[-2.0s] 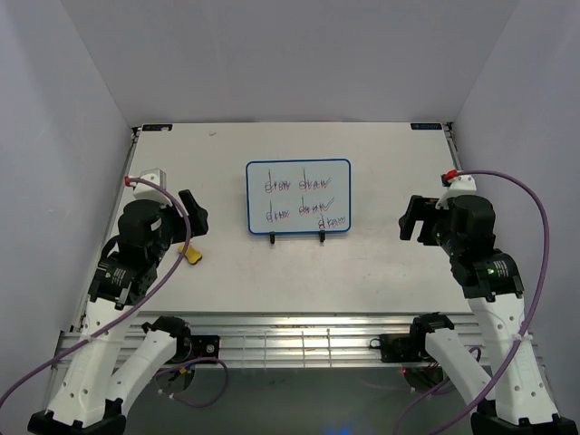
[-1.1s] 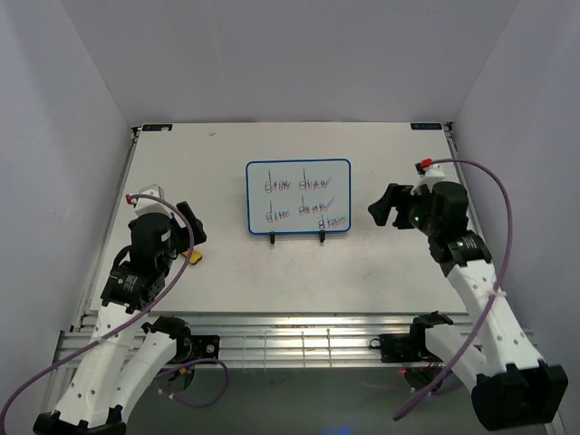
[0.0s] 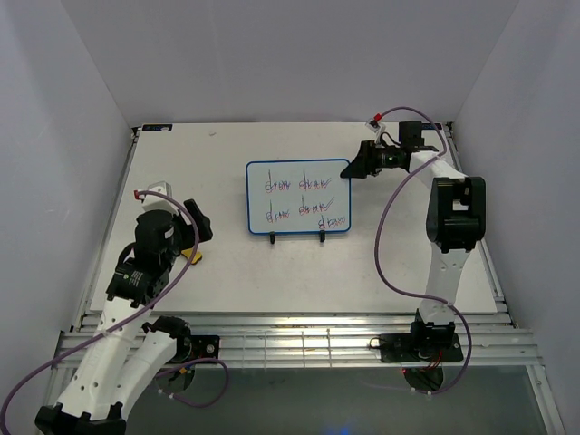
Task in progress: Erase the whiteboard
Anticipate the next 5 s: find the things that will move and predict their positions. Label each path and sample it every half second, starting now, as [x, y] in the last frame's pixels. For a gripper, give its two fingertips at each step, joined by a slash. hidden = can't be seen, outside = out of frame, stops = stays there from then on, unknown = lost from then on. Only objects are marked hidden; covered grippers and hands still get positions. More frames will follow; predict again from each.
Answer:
blue-framed whiteboard: [298, 197] [298, 197] [297, 198] [301, 189] [307, 163] [350, 160] [367, 193] [370, 207] [365, 213] [361, 216] [343, 223]
yellow eraser: [190, 254] [190, 254] [190, 254] [190, 254] [190, 254] [190, 254] [190, 254] [190, 254] [190, 254] [193, 250] [209, 232]
robot's left gripper: [177, 227]/[207, 219] [179, 228]/[209, 220] [179, 228]/[209, 221] [178, 228]/[209, 220] [178, 228]/[208, 220] [165, 239]/[194, 225] [165, 243]/[190, 225] [181, 259]/[200, 243] [183, 257]/[197, 244] [187, 255]/[193, 249] [204, 231]/[210, 225]
robot's right gripper: [340, 174]/[347, 172] [333, 170]/[336, 169] [333, 172]/[333, 172] [333, 162]/[333, 162] [341, 135]/[341, 135] [388, 148]/[389, 148] [404, 188]/[405, 188] [404, 205]/[405, 204] [399, 208]/[400, 208] [397, 208]/[397, 208] [379, 215]/[379, 215]

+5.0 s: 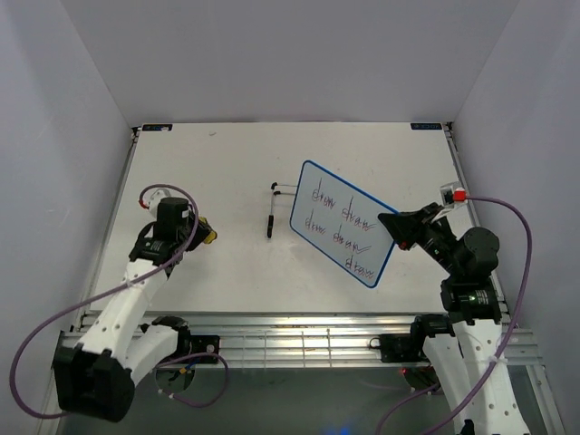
blue-framed whiteboard: [343, 223] [349, 226] [340, 243] stops
yellow eraser: [206, 231] [248, 239] [281, 237] [300, 222] [307, 218] [320, 219] [329, 222] [315, 210] [310, 205] [321, 201] [318, 199]
robot's left gripper: [201, 233]/[207, 227] [246, 241]/[253, 238] [277, 239]/[284, 237] [297, 223]/[304, 223] [305, 217]/[312, 218] [317, 219]/[323, 220] [331, 225]/[338, 227] [317, 212]/[324, 213] [308, 205]/[314, 206] [328, 205]/[334, 207] [313, 194]/[320, 194]
robot's right gripper: [381, 213]/[381, 212] [386, 222]/[387, 222] [377, 237]/[377, 237] stops

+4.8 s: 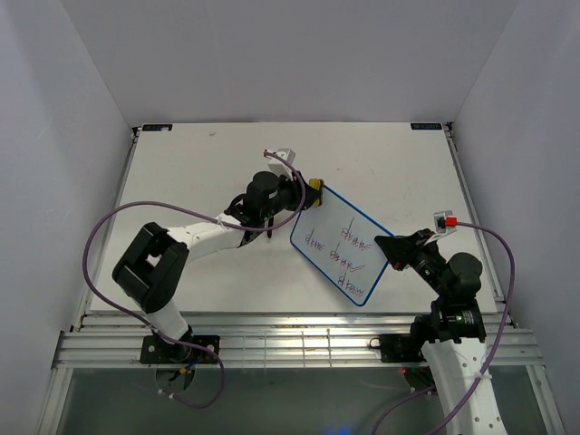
yellow eraser: [315, 193] [323, 210] [345, 226] [352, 230] [334, 213] [356, 220] [344, 228] [338, 234] [355, 251] [356, 251] [342, 232]
robot's left gripper: [313, 192]/[319, 193] [322, 211]/[329, 212] [343, 228]/[351, 231] [349, 230]/[356, 233] [328, 209]/[335, 211] [354, 219]/[362, 223] [347, 230]/[354, 234] [329, 230]/[336, 233] [358, 258]/[365, 263] [351, 249]/[359, 253] [339, 233]/[347, 236]

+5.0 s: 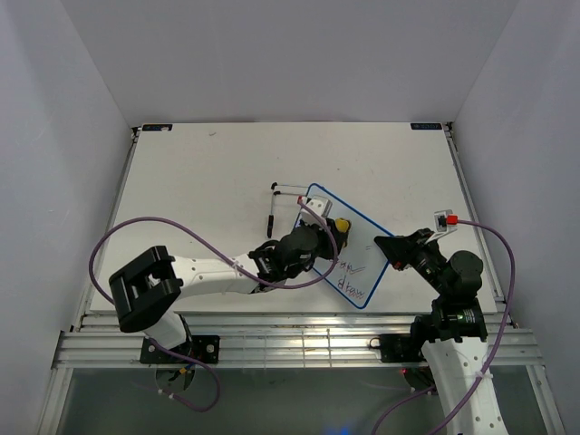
yellow eraser: [342, 232] [360, 244] [343, 242] [309, 238] [294, 234] [316, 250] [305, 250] [292, 246] [320, 253] [339, 261] [323, 260]
robot's left gripper: [339, 233]/[347, 236] [364, 248]/[372, 253] [350, 244]/[358, 246] [302, 238]/[310, 238] [290, 235]/[297, 236] [312, 247]/[319, 249] [314, 256]/[320, 259] [285, 242]/[292, 244] [318, 252]/[325, 255] [340, 262]/[348, 266] [320, 261]/[328, 264]

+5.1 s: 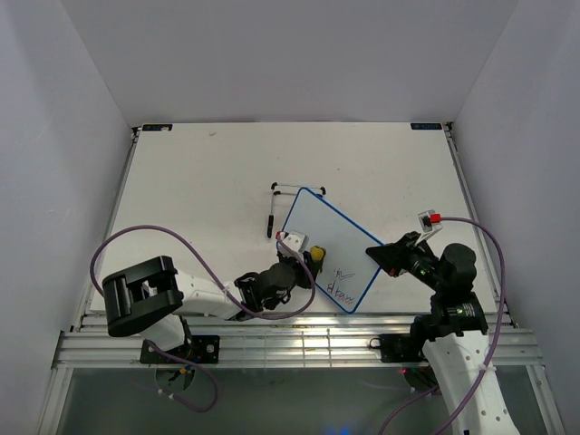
yellow eraser: [317, 259] [325, 265] [346, 273] [349, 273] [323, 263] [323, 269] [319, 281] [314, 280] [342, 299] [353, 306] [340, 281]
robot's left gripper: [313, 258]/[321, 262] [322, 265]/[330, 269] [350, 275]/[358, 280] [343, 269]/[351, 274] [318, 261]/[325, 263] [324, 272]/[332, 276] [323, 285]/[330, 290] [306, 276]/[313, 280] [340, 296]/[347, 302] [352, 304]/[358, 311] [332, 277]/[340, 281]

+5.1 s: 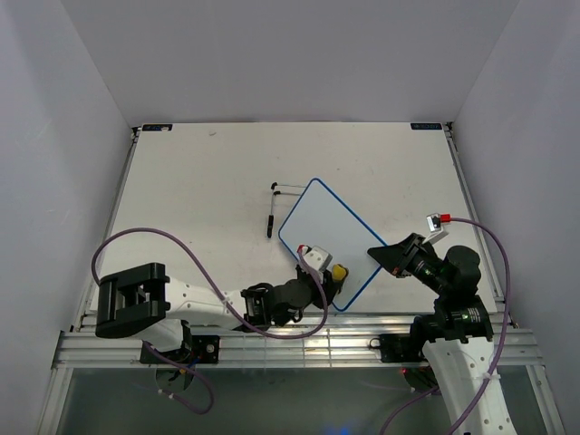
blue-framed whiteboard: [331, 244] [335, 247] [335, 247] [328, 256] [331, 253] [328, 258] [339, 239] [335, 213] [325, 204] [319, 200] [312, 192]
yellow eraser: [338, 277] [350, 283] [361, 289] [315, 251] [282, 227] [266, 212] [224, 226] [211, 256] stops
robot's left gripper: [333, 276]/[341, 280] [349, 281]/[357, 287] [356, 284]/[363, 290] [312, 250]/[321, 254] [278, 226]/[286, 228] [262, 212]/[271, 212] [217, 232]/[225, 229] [202, 259]/[212, 253] [191, 256]/[215, 239] [191, 236]/[221, 224] [183, 237]/[213, 226]
robot's right gripper: [368, 249]/[369, 250] [371, 250]/[372, 250] [370, 250]/[372, 250] [366, 255]/[367, 255] [369, 254]/[369, 254] [370, 258]/[370, 258] [376, 242]/[377, 242] [373, 218]/[374, 217] [364, 199]/[364, 198] [351, 183]/[352, 182] [344, 168]/[344, 167]

